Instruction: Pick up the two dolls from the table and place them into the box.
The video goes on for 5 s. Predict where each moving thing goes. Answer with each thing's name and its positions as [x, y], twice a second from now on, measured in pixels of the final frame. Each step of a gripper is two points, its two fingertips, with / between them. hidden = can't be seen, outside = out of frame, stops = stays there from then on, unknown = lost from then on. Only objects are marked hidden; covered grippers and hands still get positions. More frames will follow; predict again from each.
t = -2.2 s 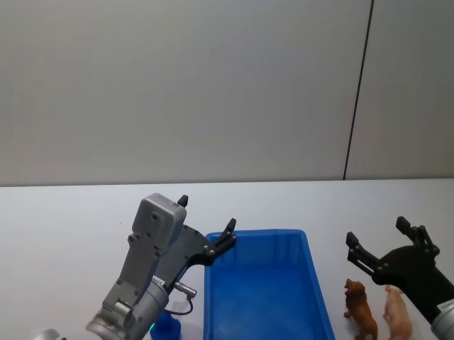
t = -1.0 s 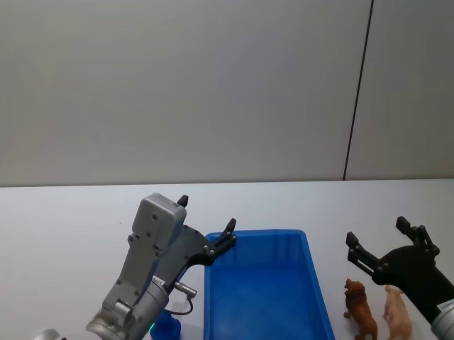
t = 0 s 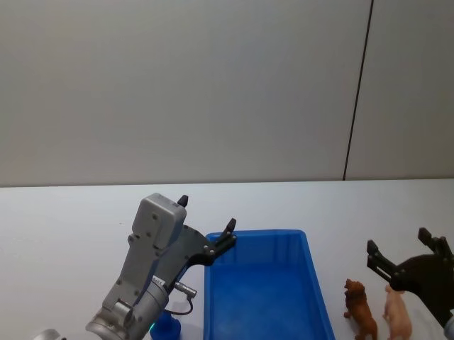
pink toy pig: [397, 314] [397, 314] [397, 314] [398, 314] [399, 313] [386, 296] [370, 275] [354, 254] [299, 283] [248, 316] [248, 316]
robot's right gripper: [369, 244]/[418, 232] [381, 267]/[430, 255] [384, 291]/[431, 279] [374, 309]/[419, 296] [379, 319]/[413, 310] [393, 307]/[410, 302] [389, 273]/[406, 268] [351, 254]/[368, 248] [292, 261]/[313, 249] [277, 266]/[316, 246] [307, 265]/[351, 248]

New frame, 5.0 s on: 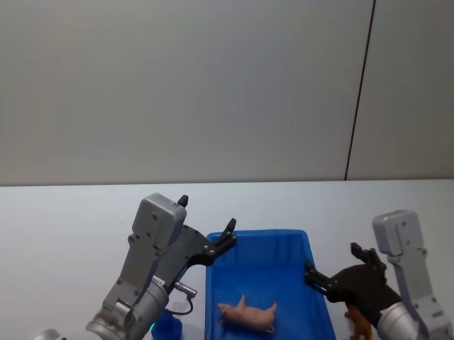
brown toy lion: [357, 310] [357, 310] [357, 310] [355, 307] [354, 299] [350, 267] [314, 252] [271, 277] [256, 281] stops
robot's left gripper: [185, 199]/[230, 222] [185, 199]/[230, 222] [185, 199]/[230, 222] [185, 199]/[230, 222] [185, 199]/[230, 222] [185, 199]/[230, 222] [185, 199]/[230, 222] [185, 199]/[230, 222] [185, 199]/[230, 222] [185, 199]/[230, 222] [173, 210]/[218, 230]
robot's right gripper: [307, 265]/[351, 248] [331, 281]/[376, 266] [338, 306]/[383, 292] [340, 320]/[368, 311] [347, 310]/[362, 306] [346, 276]/[361, 271] [307, 254]/[322, 247] [271, 253]/[299, 239] [282, 253]/[324, 235] [324, 252]/[369, 240] [340, 253]/[386, 243]

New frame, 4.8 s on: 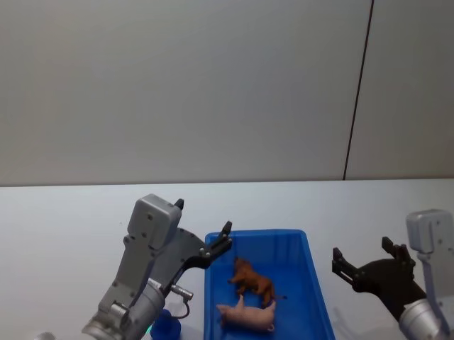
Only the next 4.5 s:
small blue toy: [165, 327] [165, 327] [165, 327] [165, 327] [165, 327] [169, 315] [175, 295] [182, 276] [218, 289] [275, 323]
robot's left gripper: [180, 203]/[225, 225] [155, 229]/[200, 247] [137, 257]/[182, 272] [135, 282]/[178, 297] [140, 299]/[177, 312] [154, 308]/[172, 314] [161, 301]/[173, 305] [170, 268]/[178, 272] [203, 237]/[211, 242] [244, 217]/[267, 236]
robot's right gripper: [336, 253]/[382, 242] [344, 254]/[390, 243] stops

